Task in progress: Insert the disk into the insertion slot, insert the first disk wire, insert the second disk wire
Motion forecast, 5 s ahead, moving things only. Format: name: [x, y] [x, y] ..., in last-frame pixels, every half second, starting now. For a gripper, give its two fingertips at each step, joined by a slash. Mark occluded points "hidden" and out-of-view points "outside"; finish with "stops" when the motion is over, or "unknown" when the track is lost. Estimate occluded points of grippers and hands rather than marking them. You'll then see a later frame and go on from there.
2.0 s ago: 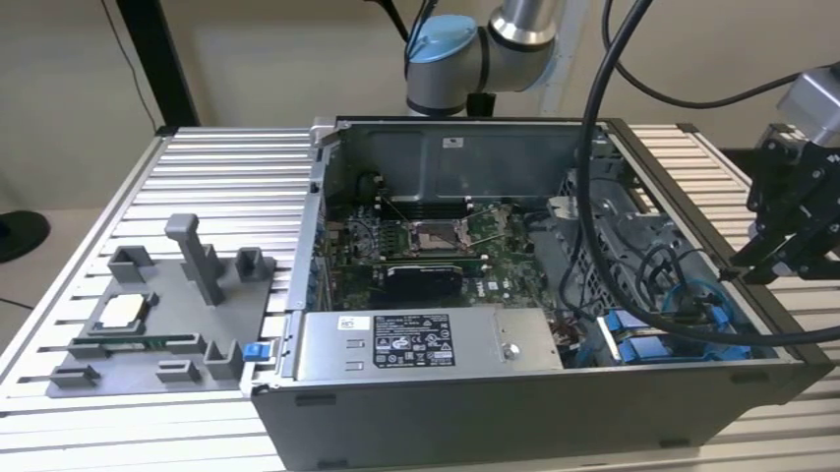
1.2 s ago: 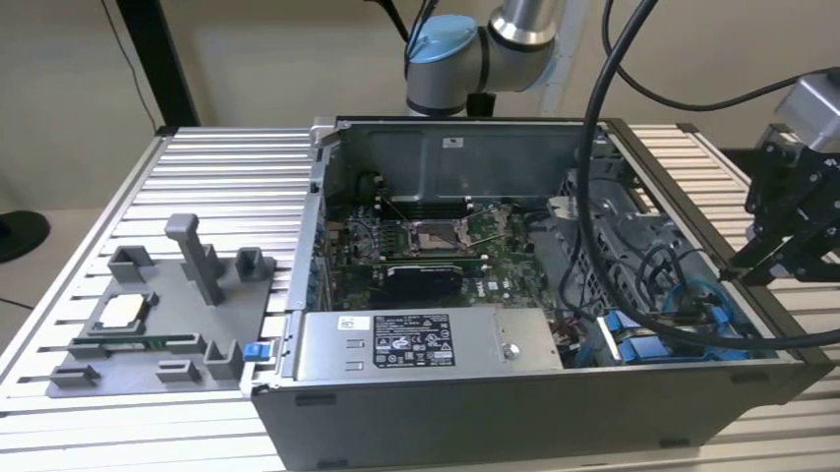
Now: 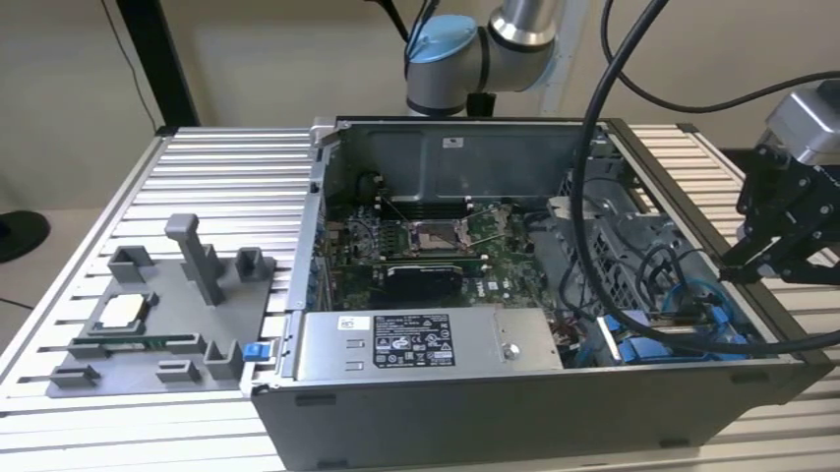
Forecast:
gripper: [722, 223]/[773, 306] [719, 219]/[767, 302] [717, 218]/[764, 301] [728, 264]/[728, 264] [727, 265]/[727, 265] [730, 259]/[730, 259] [720, 254]/[720, 254] [705, 251]/[705, 251] [689, 250]/[689, 250] [676, 251]/[676, 251] [671, 251]/[671, 251]

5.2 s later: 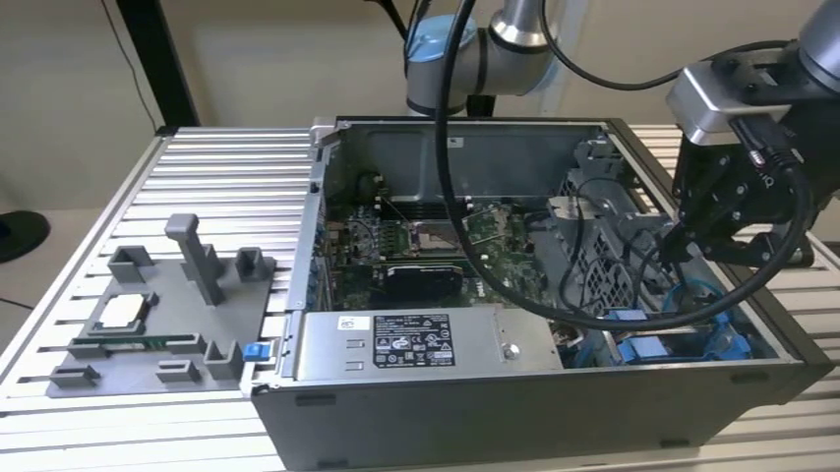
gripper: [671, 251]/[671, 251] [670, 255]/[670, 255] [668, 260]/[668, 260] [666, 265]/[666, 265] [664, 269]/[664, 269] [664, 271]/[664, 271] [664, 271]/[664, 271] [664, 271]/[664, 271] [663, 275]/[663, 275] [667, 274]/[667, 274] [669, 272]/[669, 272]

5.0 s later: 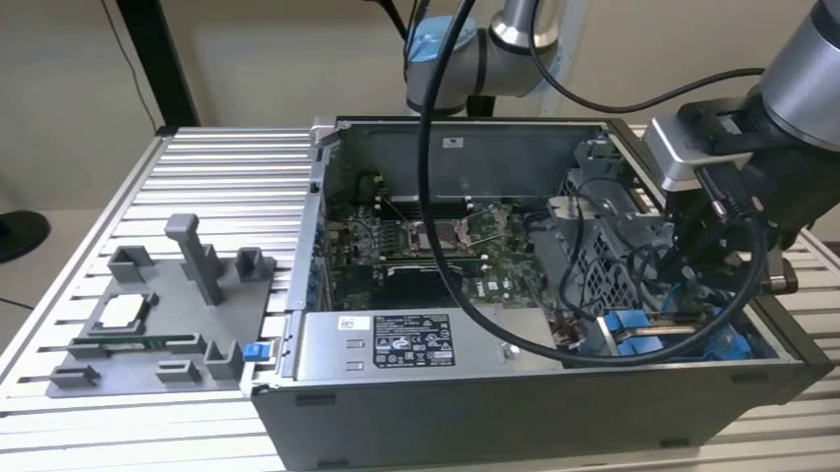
gripper: [669, 272]/[669, 272] [666, 268]/[666, 268] [673, 268]/[673, 268] [682, 284]/[682, 284] [685, 294]/[685, 294] [683, 299]/[683, 299] stops

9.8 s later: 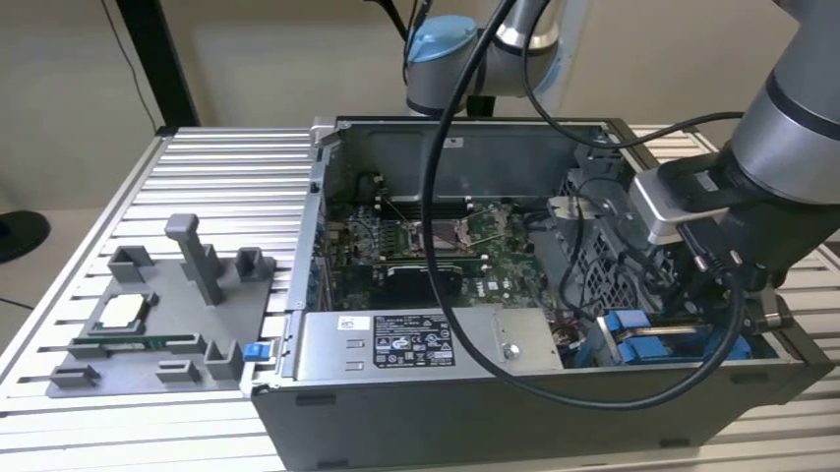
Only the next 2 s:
gripper: [674, 304]/[674, 304] [672, 307]/[672, 307] [657, 259]/[703, 342] [667, 243]/[717, 328] [679, 224]/[733, 311]

